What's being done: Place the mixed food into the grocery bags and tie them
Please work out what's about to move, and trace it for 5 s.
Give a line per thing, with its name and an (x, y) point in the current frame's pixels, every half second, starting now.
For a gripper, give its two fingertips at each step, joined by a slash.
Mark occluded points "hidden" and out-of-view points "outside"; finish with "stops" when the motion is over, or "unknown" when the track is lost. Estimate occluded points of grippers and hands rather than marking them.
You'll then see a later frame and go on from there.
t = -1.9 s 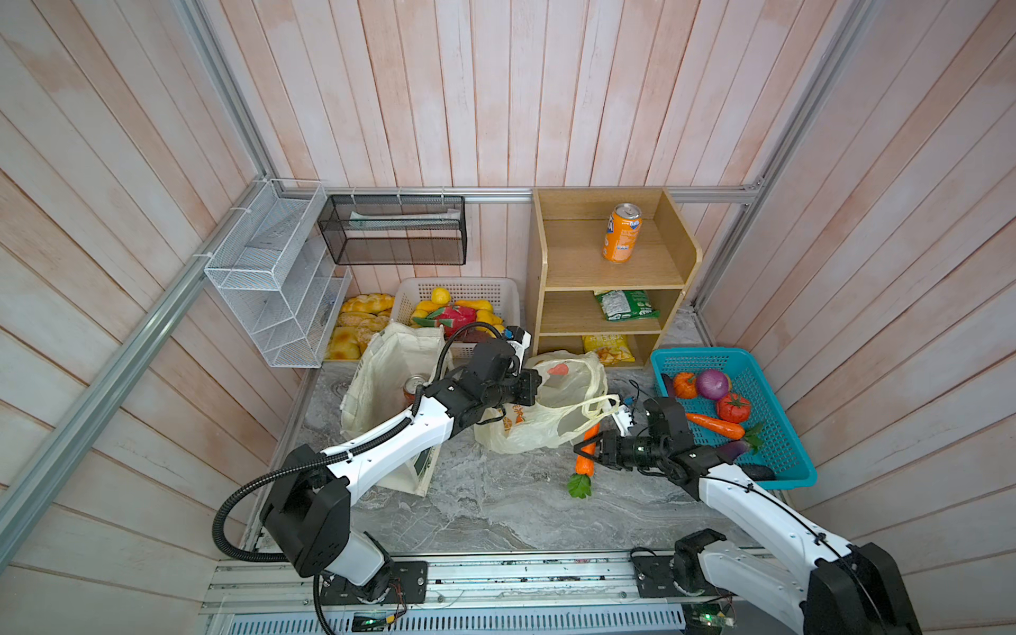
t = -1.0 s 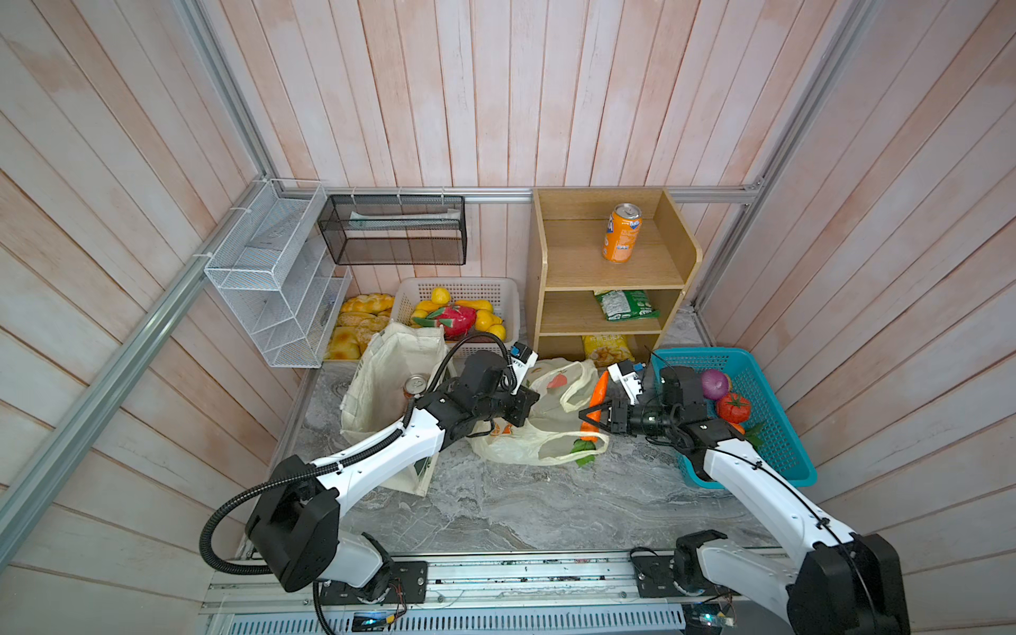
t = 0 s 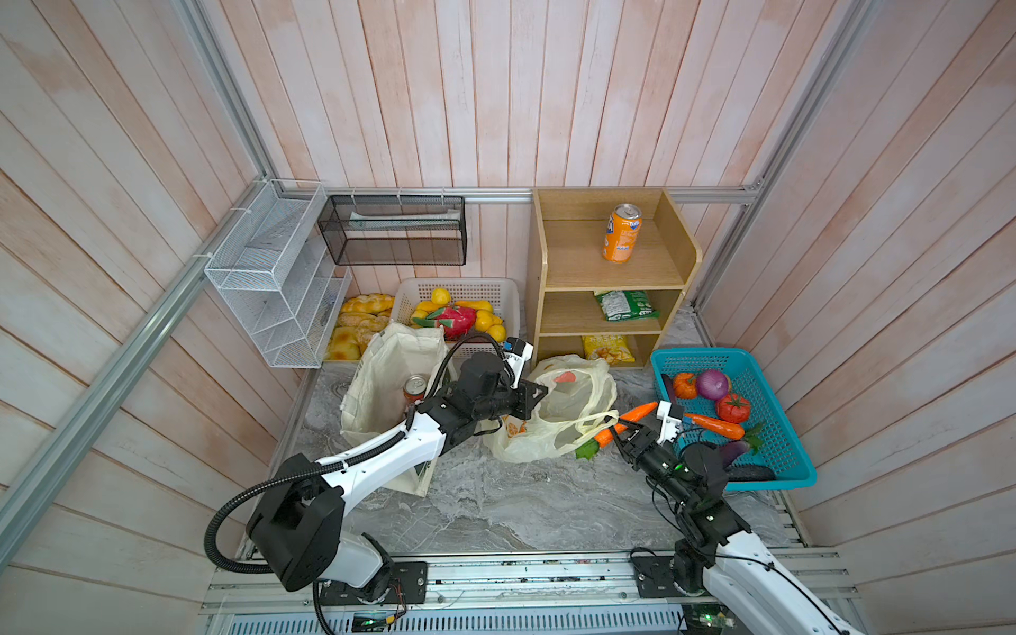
pale yellow plastic bag: (551, 411) (552, 412) (550, 416) (559, 412) (567, 419) (564, 412) (554, 407) (560, 409) (571, 414) (557, 407) (545, 402)
orange toy carrot: (616, 430) (607, 426) (590, 417) (587, 411) (579, 422) (566, 414) (560, 406) (559, 420) (578, 424) (555, 416) (546, 411)
robot's left gripper: (547, 391)/(547, 391) (549, 390)/(549, 390) (553, 395)/(553, 395) (565, 400)/(565, 400) (570, 394)/(570, 394) (581, 403)/(581, 403) (560, 387)/(560, 387) (548, 383)/(548, 383) (542, 380)/(542, 380) (526, 372)/(526, 372) (517, 367)/(517, 367)
robot's right gripper: (608, 417)/(608, 421) (598, 424)/(600, 429) (579, 412)/(581, 416) (577, 402)/(580, 406) (559, 428)/(562, 430) (546, 410)/(550, 413) (541, 405)/(557, 414) (552, 404)/(570, 414) (585, 401)/(596, 409) (577, 422)/(580, 424) (565, 463)/(570, 464)

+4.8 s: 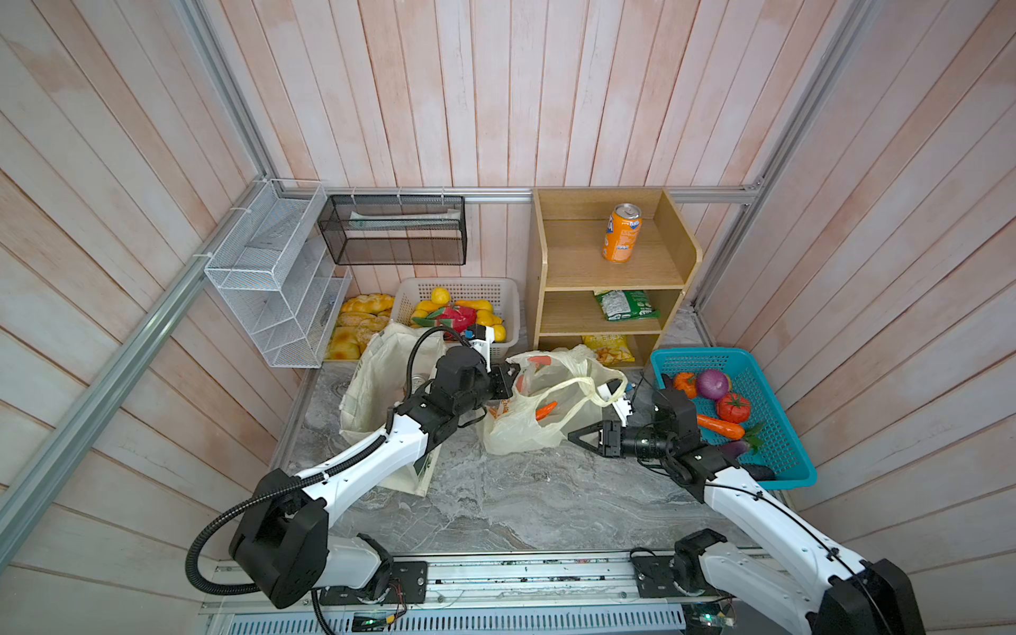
orange toy carrot: (724, 429) (724, 429) hidden hidden (724, 429) (722, 428) (721, 427) (721, 427) (721, 427) (716, 423) (692, 402)
robot's right gripper: (569, 437)/(572, 438) (574, 455)/(579, 456) (627, 409)/(634, 417) (676, 374)/(684, 401) (705, 382)/(707, 413) (708, 403)/(708, 433) (708, 413)/(708, 439) (707, 412)/(708, 431) (706, 419)/(706, 428) (710, 420)/(709, 429) (712, 401)/(712, 409)

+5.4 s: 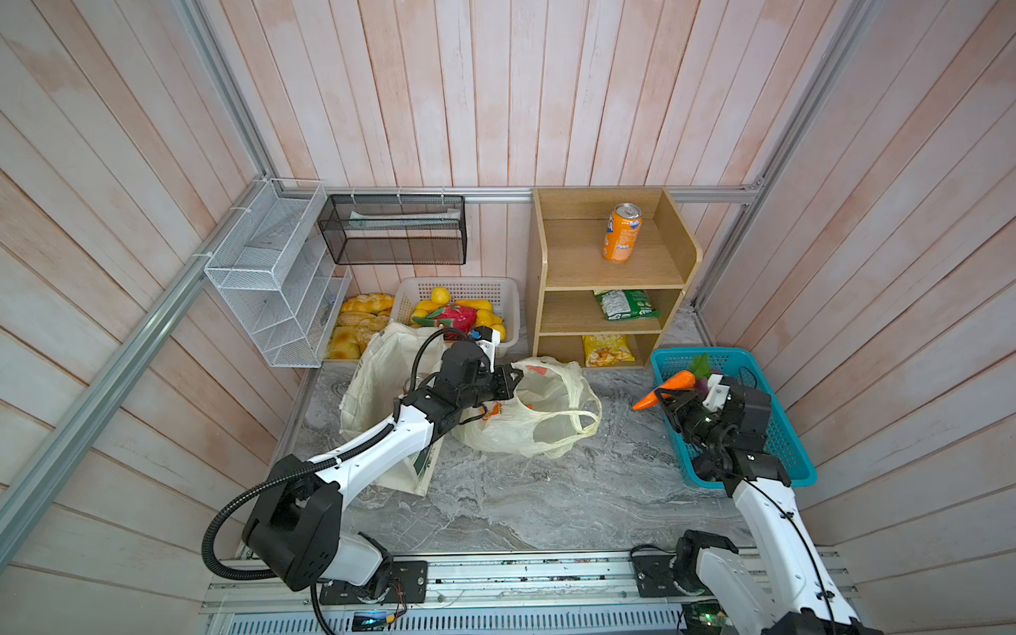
pale yellow plastic bag: (532, 410) (532, 410) (530, 410) (530, 410) (529, 409) (536, 408) (543, 408) (541, 407) (539, 405) (538, 405) (550, 400)
orange toy carrot: (673, 386) (602, 433) (584, 467) (572, 454) (570, 418) (570, 400) (565, 405) (562, 408) (560, 410) (559, 411) (568, 398)
robot's left gripper: (522, 375)/(522, 375) (522, 375)/(522, 375) (522, 374)/(522, 374) (524, 375)/(524, 375) (529, 378)/(529, 378) (547, 385)/(547, 385) (547, 373)/(547, 373) (537, 366)/(537, 366) (533, 367)/(533, 367) (534, 368)/(534, 368) (526, 360)/(538, 358)
robot's right gripper: (657, 392)/(660, 398) (594, 447)/(597, 450) (578, 479)/(582, 481) (566, 467)/(569, 469) (571, 424)/(574, 426) (566, 405)/(569, 408) (555, 409)/(568, 418) (575, 420)/(588, 426) (599, 397)/(610, 399) (591, 390)/(606, 392) (587, 371)/(587, 371)

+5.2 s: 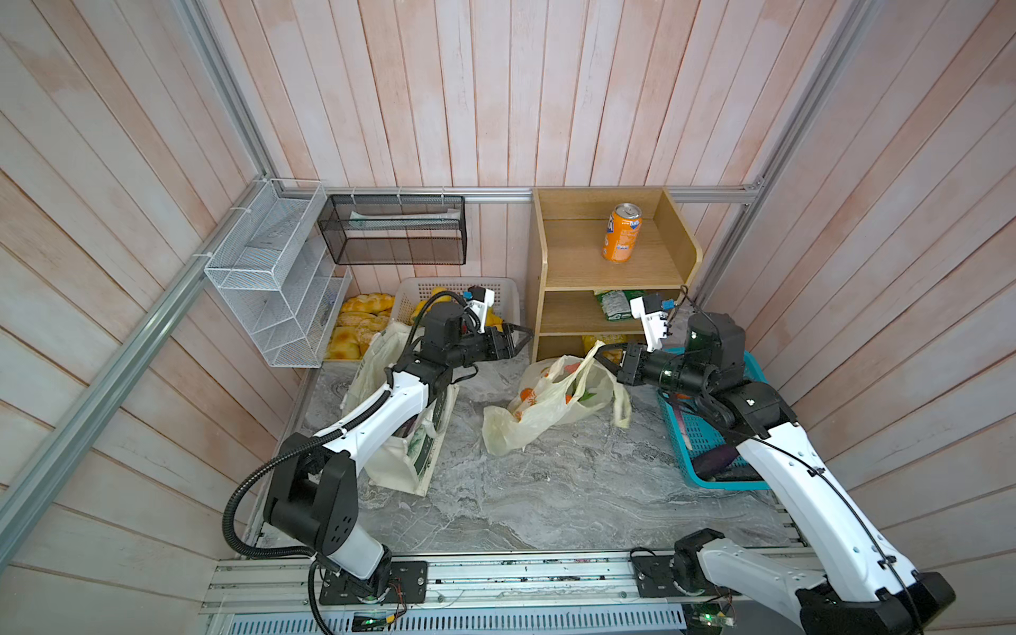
pale yellow plastic bag: (556, 398) (555, 402) (554, 406) (535, 400) (541, 401) (538, 400) (538, 400) (538, 402) (539, 403) (540, 403) (571, 394)
orange toy carrot: (571, 392) (558, 401) (544, 410) hidden hidden hidden hidden hidden hidden hidden (584, 398)
robot's left gripper: (511, 336)/(533, 334) (531, 327)/(554, 334) (552, 344)/(579, 356) (559, 345)/(578, 352) (565, 350)/(565, 350) (563, 353)/(563, 353) (562, 353)/(562, 353) (565, 356)/(565, 356) (566, 358)/(566, 358) (566, 361)/(566, 361) (543, 347)/(543, 347)
robot's right gripper: (592, 351)/(592, 351) (597, 326)/(597, 326) (581, 324)/(581, 324) (561, 327)/(561, 327) (588, 338)/(599, 341) (632, 372)/(655, 381) (625, 383)/(651, 391) (620, 360)/(648, 365) (627, 352)/(656, 355) (630, 345)/(630, 345) (653, 347)/(654, 347)

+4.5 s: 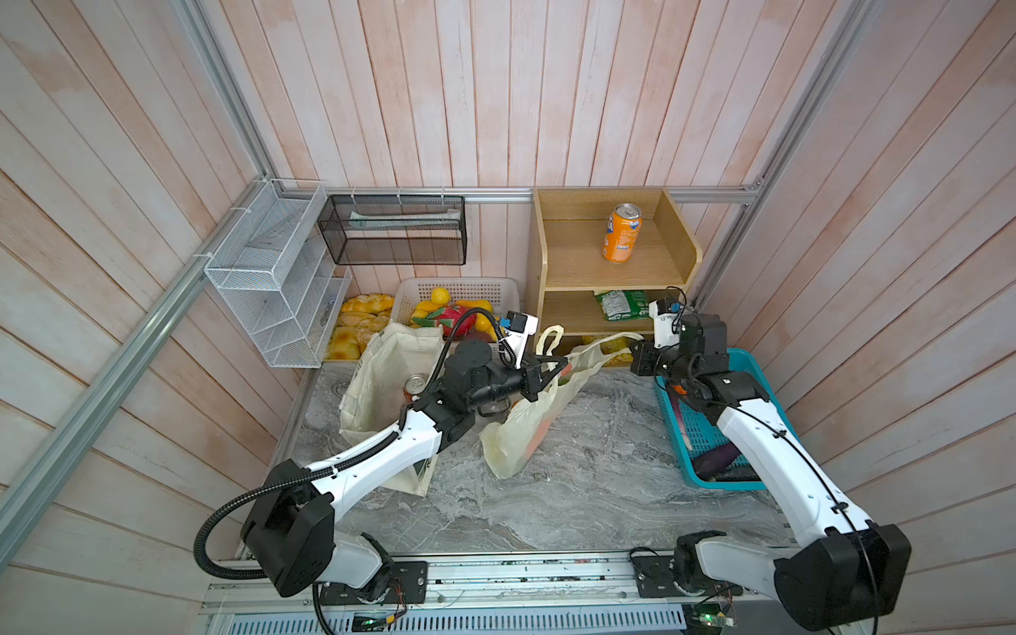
pale yellow plastic bag: (540, 403) (571, 394) (587, 400) (589, 405) (591, 410) (589, 409) (591, 410) (593, 411) (598, 412) (588, 410) (587, 411)
orange toy carrot: hidden (584, 398) (610, 411) (606, 410) (601, 408) hidden hidden hidden hidden hidden (594, 414)
robot's left gripper: (566, 361)/(566, 361) (543, 347)/(543, 347) (574, 352)/(574, 352) (586, 367)/(586, 367) (588, 372)/(588, 372) (564, 360)/(577, 371) (556, 352)/(579, 369) (560, 343)/(580, 354) (573, 353)/(587, 362) (574, 357)/(574, 357) (576, 374)/(576, 374)
robot's right gripper: (630, 345)/(630, 345) (653, 347)/(654, 347) (656, 369)/(657, 369) (628, 340)/(649, 343) (568, 342)/(584, 340) (576, 331)/(577, 331) (577, 333)/(577, 333) (578, 333)/(578, 333) (578, 333)/(578, 333) (584, 330)/(591, 331) (585, 333)/(596, 326)

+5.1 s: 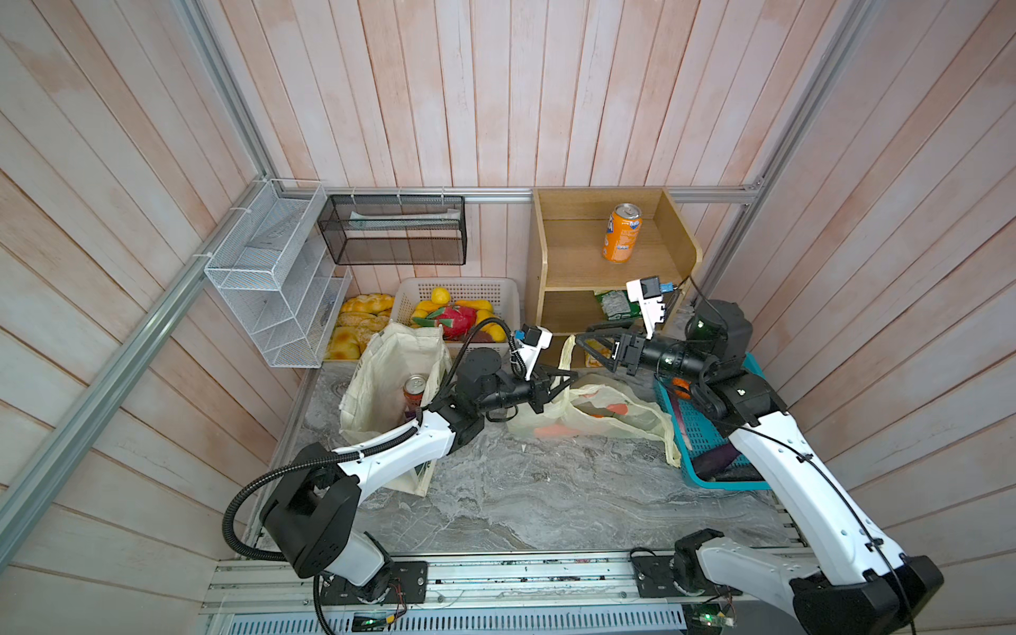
pale yellow plastic bag: (587, 411) (587, 414) (584, 413) (592, 414) (600, 412) (601, 410) (596, 409) (586, 406) (578, 403) (570, 400) (578, 399)
robot's left gripper: (577, 376)/(577, 376) (581, 383)/(581, 383) (571, 377)/(576, 382) (569, 375)/(584, 384) (561, 370)/(583, 381) (561, 364)/(584, 374) (570, 371)/(570, 371) (541, 354)/(541, 354) (538, 356)/(538, 356) (538, 358)/(538, 358) (535, 347)/(535, 347)
robot's right gripper: (576, 339)/(586, 331) (560, 346)/(560, 346) (566, 338)/(566, 338) (568, 335)/(568, 335) (570, 336)/(571, 336) (572, 334)/(573, 334) (577, 332)/(579, 332) (620, 361)/(641, 365) (630, 407)/(657, 411) (632, 417)/(632, 417) (641, 342)/(642, 342)

